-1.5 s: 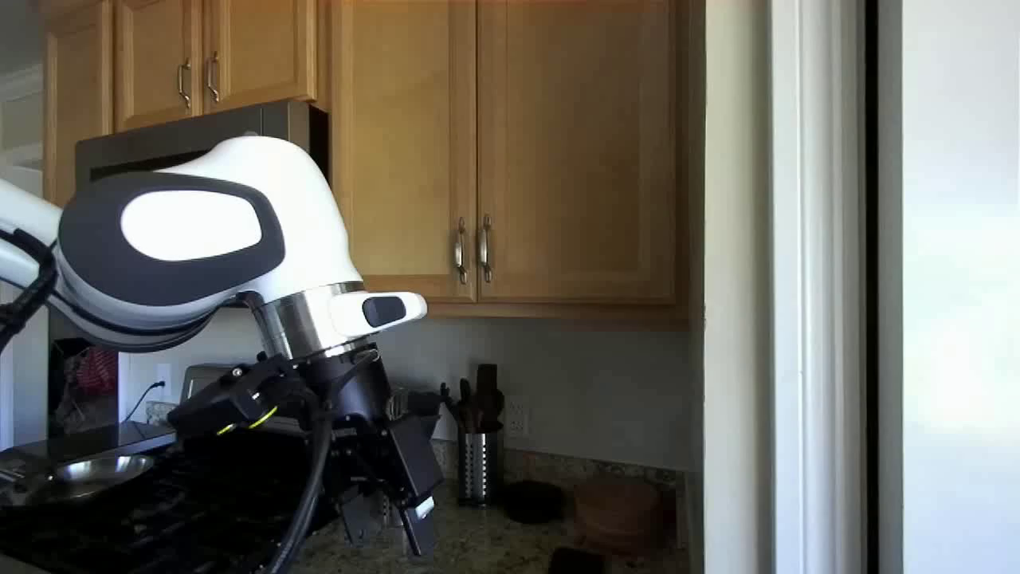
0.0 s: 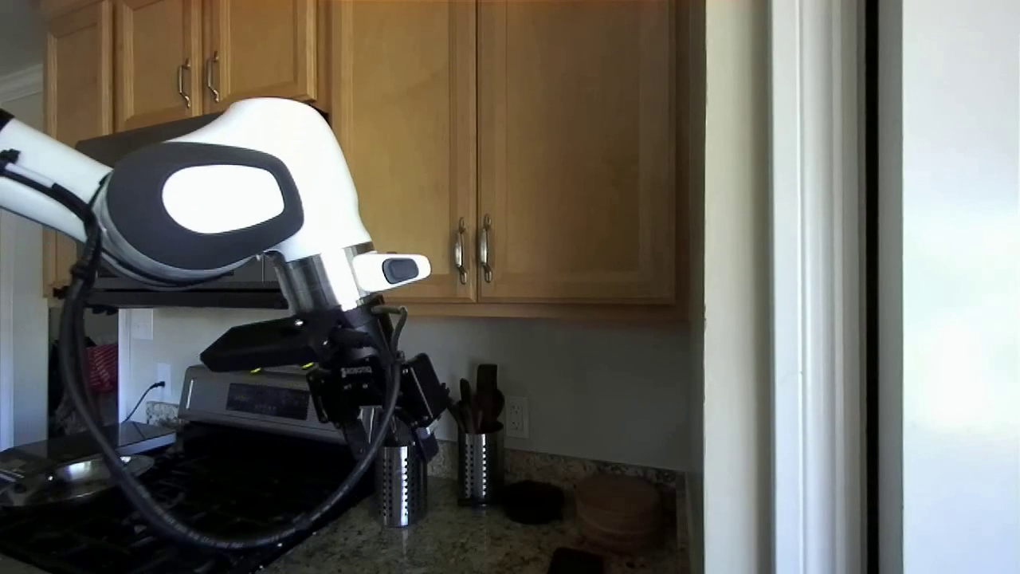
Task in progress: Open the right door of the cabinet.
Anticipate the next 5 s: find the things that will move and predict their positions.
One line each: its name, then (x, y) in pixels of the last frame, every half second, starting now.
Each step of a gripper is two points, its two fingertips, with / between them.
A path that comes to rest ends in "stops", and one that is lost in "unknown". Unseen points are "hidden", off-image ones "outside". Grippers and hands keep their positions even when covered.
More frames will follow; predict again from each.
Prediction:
gripper: (428, 459)/(364, 457) (431, 362)/(374, 362) (430, 341)/(375, 340) (426, 337)/(372, 337) (446, 297)/(396, 300) (476, 270)/(431, 276) (499, 260)/(459, 265) (502, 256)/(480, 259) (491, 258)/(484, 259) (490, 258)/(482, 259) (484, 252)/(476, 254)

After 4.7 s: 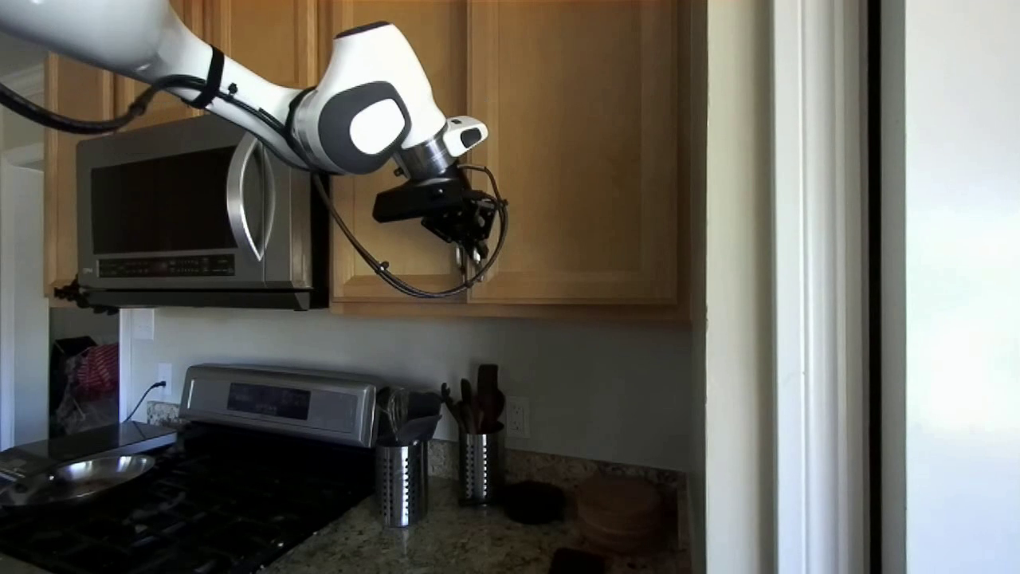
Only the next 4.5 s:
wooden cabinet door with metal handle: (572, 150) (573, 151) (588, 151) (602, 151) (609, 151) (609, 151) (616, 151) (639, 152) (668, 154) (687, 155)
gripper: (486, 256)/(477, 257) (495, 247)/(486, 249) (541, 256)/(509, 268) (507, 310)/(433, 327) (462, 320)/(386, 327) (487, 296)/(423, 310) (549, 269)/(489, 299) (584, 249)/(523, 293) (494, 304)/(433, 317) (450, 371)/(388, 373)

